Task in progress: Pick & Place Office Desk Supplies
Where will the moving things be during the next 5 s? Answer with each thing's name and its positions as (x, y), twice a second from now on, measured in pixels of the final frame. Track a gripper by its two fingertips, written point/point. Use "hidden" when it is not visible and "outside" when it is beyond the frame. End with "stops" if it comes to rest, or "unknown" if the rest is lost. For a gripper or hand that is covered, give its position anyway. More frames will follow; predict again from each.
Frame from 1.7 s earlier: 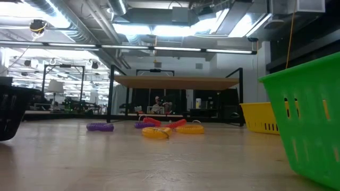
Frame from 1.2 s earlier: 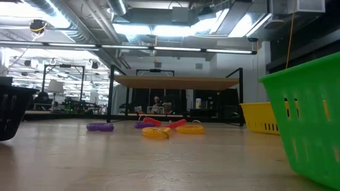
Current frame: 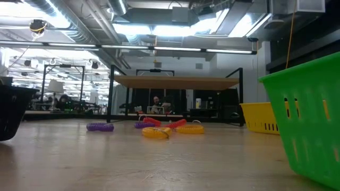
robot's left gripper: outside outside outside outside outside outside (108, 54)/(103, 41) (117, 105)/(116, 103) (105, 123)/(105, 121) (105, 125)/(105, 124) (103, 136)/(102, 135)

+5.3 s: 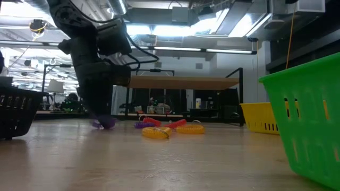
purple coil keychain: (103, 121) (143, 80) (198, 47) (260, 19) hidden hidden hidden hidden hidden hidden hidden
robot's left gripper: (101, 141)/(100, 141) (140, 91)/(140, 90) (201, 47)/(201, 47) (267, 8)/(267, 7) outside outside outside (254, 26)/(253, 3) (188, 94)/(186, 80) (205, 83)/(208, 67) (190, 98)/(191, 86)
robot's right gripper: outside outside outside/(278, 3) outside/(284, 9) outside/(286, 7) outside/(284, 10) outside/(284, 12) outside/(287, 7) outside outside outside

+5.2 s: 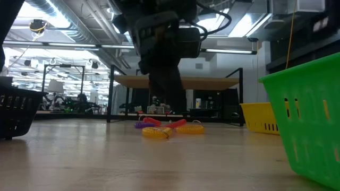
yellow coil keychain: (157, 133) (157, 133) (160, 132) (165, 119) (232, 38) (274, 33) (292, 20) hidden hidden hidden hidden
robot's left gripper: (178, 108)/(178, 100) (162, 124)/(160, 121) (153, 145)/(149, 144) (153, 140)/(153, 139) (247, 17)/(247, 16) (281, 56)/(281, 55) outside outside outside outside outside
robot's right gripper: outside outside/(321, 27) outside/(321, 27) outside/(321, 27) outside/(321, 26) outside/(321, 26) outside/(318, 36) outside/(318, 46) stops

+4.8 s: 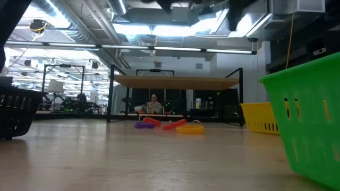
robot's left gripper: outside outside outside outside (134, 27)/(136, 18) (113, 29)/(115, 20) (116, 25)/(117, 15) (116, 25)/(117, 15) (116, 26)/(117, 17) (115, 30)/(115, 21) (114, 30)/(115, 21)
robot's right gripper: outside/(318, 46) (328, 41)/(302, 48) outside outside (193, 8)/(202, 15) (173, 43)/(185, 53) (174, 87)/(188, 95) (185, 119)/(199, 124) (185, 128)/(198, 132) (184, 130)/(196, 133) (186, 131)/(192, 133)

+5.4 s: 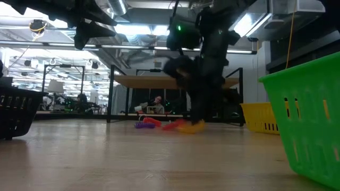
yellow coil keychain: (191, 127) (181, 34) hidden hidden hidden hidden hidden hidden hidden hidden hidden
red coil keychain: (174, 125) (168, 127) (166, 127) (166, 127) (166, 127) (166, 127) (166, 127) (170, 120) (180, 100) (190, 81) (195, 52)
robot's left gripper: (114, 31)/(115, 21) (115, 31)/(115, 22) (113, 28)/(113, 17) (113, 26)/(112, 15) (117, 40)/(117, 30) (132, 41)/(132, 30) (146, 50)/(146, 41) (171, 106)/(171, 104) (163, 129)/(162, 130) (167, 125)/(167, 125) (188, 43)/(188, 42)
robot's right gripper: (189, 130)/(190, 130) (169, 49)/(170, 49) (214, 8)/(215, 8) outside outside outside (271, 31)/(292, 62) (242, 33)/(262, 59) (238, 31)/(258, 57) (228, 31)/(247, 56) (216, 25)/(233, 49)

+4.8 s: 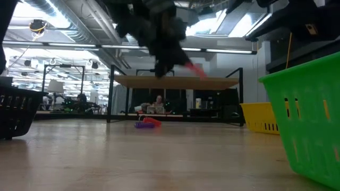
red coil keychain: (195, 70) (194, 25) (200, 12) (203, 6) (202, 10) (204, 5) (254, 2) hidden hidden hidden hidden
robot's left gripper: (190, 66)/(190, 65) (187, 24)/(187, 24) (193, 4)/(192, 4) (194, 5)/(194, 4) (186, 28)/(185, 20) (179, 44)/(178, 29) (175, 30)/(175, 18) outside outside outside outside
robot's right gripper: (220, 27)/(238, 52) (203, 21)/(217, 43) (201, 16)/(213, 36) (194, 20)/(198, 26) (195, 22)/(196, 24) (197, 20)/(198, 22) (246, 22)/(247, 25) outside outside outside outside

